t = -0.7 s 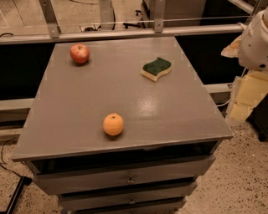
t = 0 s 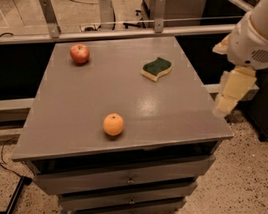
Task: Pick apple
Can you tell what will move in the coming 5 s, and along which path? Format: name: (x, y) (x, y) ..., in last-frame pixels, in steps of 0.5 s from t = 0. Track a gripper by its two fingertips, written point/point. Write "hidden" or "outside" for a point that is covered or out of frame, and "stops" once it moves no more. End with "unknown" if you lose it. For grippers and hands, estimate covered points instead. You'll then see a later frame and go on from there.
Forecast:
robot gripper: (219, 112)/(214, 50) (178, 93)/(182, 41) (155, 82)/(164, 35) (143, 75)/(154, 31) (132, 72)/(147, 30) (108, 63)/(125, 28) (89, 62)/(108, 32) (76, 64)/(95, 37) (68, 64)/(88, 39) (71, 64)/(87, 43) (77, 60)/(87, 45)

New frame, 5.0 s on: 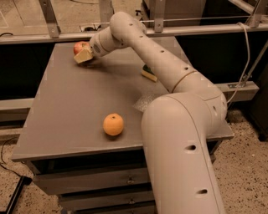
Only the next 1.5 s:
red apple: (83, 51) (84, 48) (86, 46) (87, 44)
robot gripper: (77, 60)/(87, 45) (79, 59)/(89, 42) (82, 57)/(91, 39) (83, 56)/(92, 38)

